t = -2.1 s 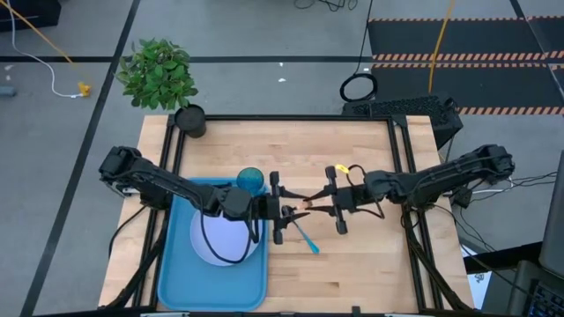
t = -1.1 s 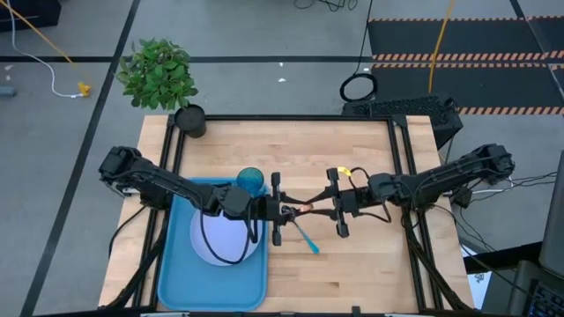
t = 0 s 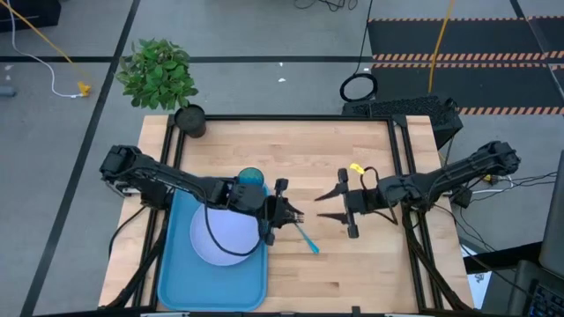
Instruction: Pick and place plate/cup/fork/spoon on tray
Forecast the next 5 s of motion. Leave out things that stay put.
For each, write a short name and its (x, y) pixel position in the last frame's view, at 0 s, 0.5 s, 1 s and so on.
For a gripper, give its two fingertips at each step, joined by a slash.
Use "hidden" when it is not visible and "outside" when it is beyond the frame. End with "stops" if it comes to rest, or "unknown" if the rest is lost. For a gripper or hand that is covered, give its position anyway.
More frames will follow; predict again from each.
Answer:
fork with orange handle: (293, 217) (294, 221) (296, 225) (299, 225) (307, 219) (319, 208) (322, 202) (320, 201) (318, 201) (315, 207) (309, 221)
robot's left gripper: (303, 216)/(302, 221) (301, 224)/(300, 229) (305, 225)/(303, 230) (305, 226)/(304, 231) (310, 205)/(310, 217) (309, 198)/(310, 214) (312, 197)/(315, 212) (318, 191)/(322, 206) (323, 193)/(324, 201) (321, 203)/(321, 206) (314, 226)/(312, 228)
robot's right gripper: (316, 214)/(314, 201) (303, 233)/(299, 220) (300, 240)/(295, 229) (298, 234)/(297, 232) (303, 216)/(303, 216) (312, 200)/(312, 200) (314, 196)/(314, 196) (311, 198)/(311, 198) (311, 198)/(311, 198) (312, 204)/(312, 202) (310, 228)/(307, 216)

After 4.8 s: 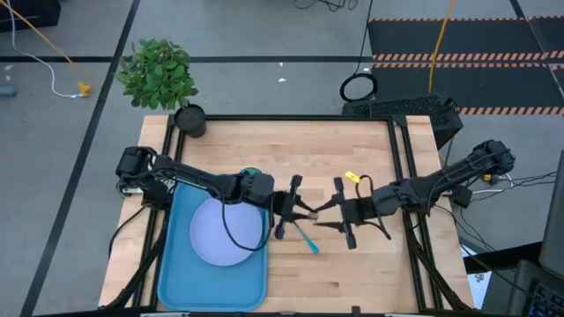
fork with orange handle: (312, 216) (304, 228) (299, 236) (297, 238) (298, 237) (300, 233) (301, 228) (311, 218) (324, 205) (323, 208) (318, 208)
robot's left gripper: (317, 215)/(316, 218) (309, 233)/(307, 236) (305, 240)/(302, 242) (304, 240)/(302, 243) (303, 240)/(301, 242) (304, 236)/(302, 238) (308, 232)/(306, 235) (318, 210)/(313, 221) (317, 199)/(316, 212) (326, 201)/(325, 222) (330, 203)/(330, 214)
robot's right gripper: (313, 222)/(311, 212) (304, 237)/(300, 227) (299, 240)/(297, 235) (299, 240)/(297, 236) (300, 242)/(296, 236) (301, 245)/(297, 239) (298, 239)/(297, 239) (310, 232)/(309, 232) (322, 205)/(322, 205) (319, 205)/(319, 205) (312, 206)/(312, 206)

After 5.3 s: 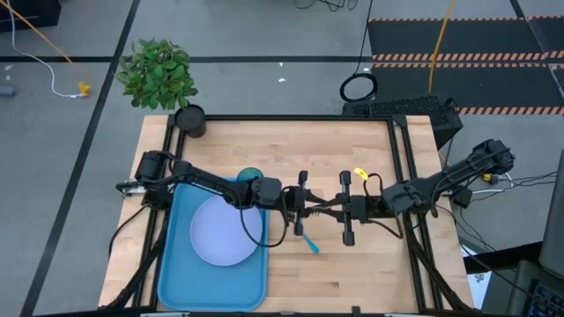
fork with orange handle: (317, 209) (318, 208) (319, 209) (318, 213) (313, 222) (307, 231) (302, 238) stops
robot's left gripper: (330, 206)/(330, 209) (332, 200)/(331, 212) (331, 209)/(331, 213) (331, 211)/(330, 215) (326, 225)/(324, 228) (318, 234)/(316, 237) (313, 241)/(310, 243) (312, 241)/(310, 244) (312, 241)/(310, 244) (314, 238)/(311, 242) (319, 232)/(316, 237)
robot's right gripper: (312, 206)/(312, 206) (313, 206)/(313, 206) (314, 210)/(314, 210) (313, 213)/(313, 211) (317, 232)/(313, 221) (309, 238)/(303, 227) (304, 241)/(300, 236) stops

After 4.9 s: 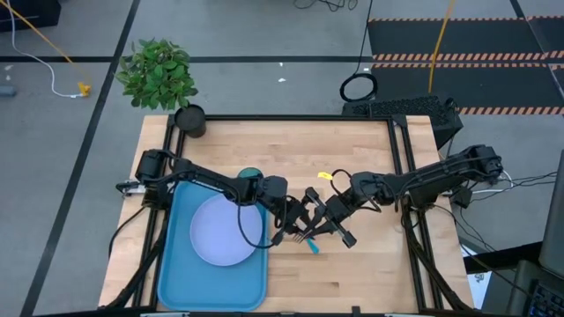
fork with orange handle: (300, 235) (300, 234) (299, 235) (294, 240) (295, 238) (296, 236) (298, 233) (304, 229) (311, 222) (319, 215) (323, 209)
robot's left gripper: (318, 233)/(315, 237) (319, 235)/(316, 238) (316, 238)/(314, 241) (307, 245)/(304, 247) (305, 244)/(302, 247) (305, 242)/(302, 244) (306, 240)/(303, 242) (306, 238)/(304, 240) (314, 226)/(309, 233) (320, 208)/(317, 218) (317, 200)/(317, 213)
robot's right gripper: (303, 238)/(303, 238) (303, 238)/(303, 237) (304, 240)/(302, 237) (300, 246)/(296, 241) (296, 244)/(292, 239) (297, 238)/(292, 229) (298, 241)/(294, 234) (297, 238)/(296, 236) (304, 235)/(303, 234) (316, 220)/(316, 218) (320, 207)/(320, 206)

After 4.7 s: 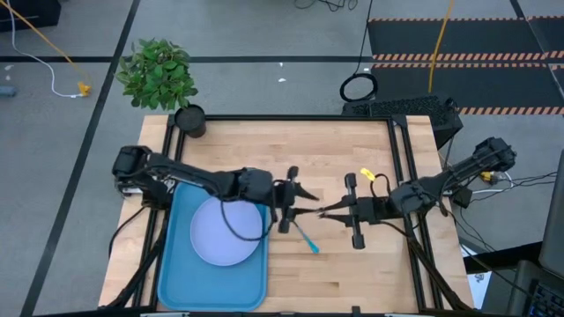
fork with orange handle: (322, 212) (325, 206) (324, 200) (324, 198) (323, 198) (308, 206) (270, 251) (240, 279) (233, 277) (226, 275) (222, 271)
robot's left gripper: (319, 200)/(318, 211) (316, 191)/(318, 211) (317, 186)/(320, 208) (320, 192)/(322, 206) (321, 197)/(322, 203) (307, 204)/(306, 210) (262, 248)/(261, 254) (222, 278)/(222, 284) (206, 281)/(206, 287) (201, 273)/(201, 279) (199, 267)/(198, 272)
robot's right gripper: (319, 214)/(319, 212) (320, 206)/(320, 205) (324, 198)/(324, 196) (320, 198)/(320, 196) (320, 198)/(320, 196) (320, 210)/(320, 201) (341, 211)/(340, 201) (342, 206)/(342, 195) stops

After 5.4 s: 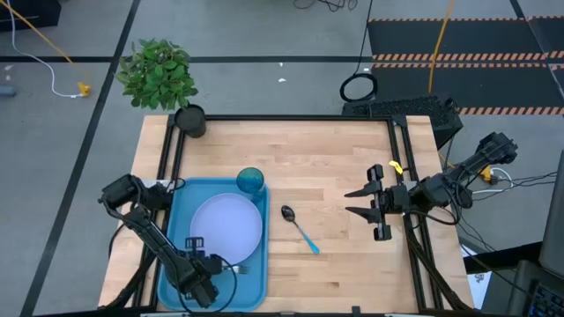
robot's left gripper: (198, 260)/(197, 269) (190, 267)/(192, 277) (217, 245)/(219, 255) (250, 236)/(251, 246) (256, 226)/(257, 236) (259, 221)/(260, 231) (260, 218)/(261, 228) (260, 221)/(262, 231) (263, 223)/(265, 233) (268, 221)/(270, 231) (268, 225)/(270, 235)
robot's right gripper: (346, 207)/(345, 197) (339, 205)/(339, 195) (316, 207)/(318, 198) (299, 216)/(300, 209) (293, 222)/(295, 215) (295, 224)/(298, 216) (298, 227)/(298, 225) (297, 230)/(298, 224) (302, 229)/(303, 224) (304, 227)/(304, 227) (305, 221)/(305, 221)

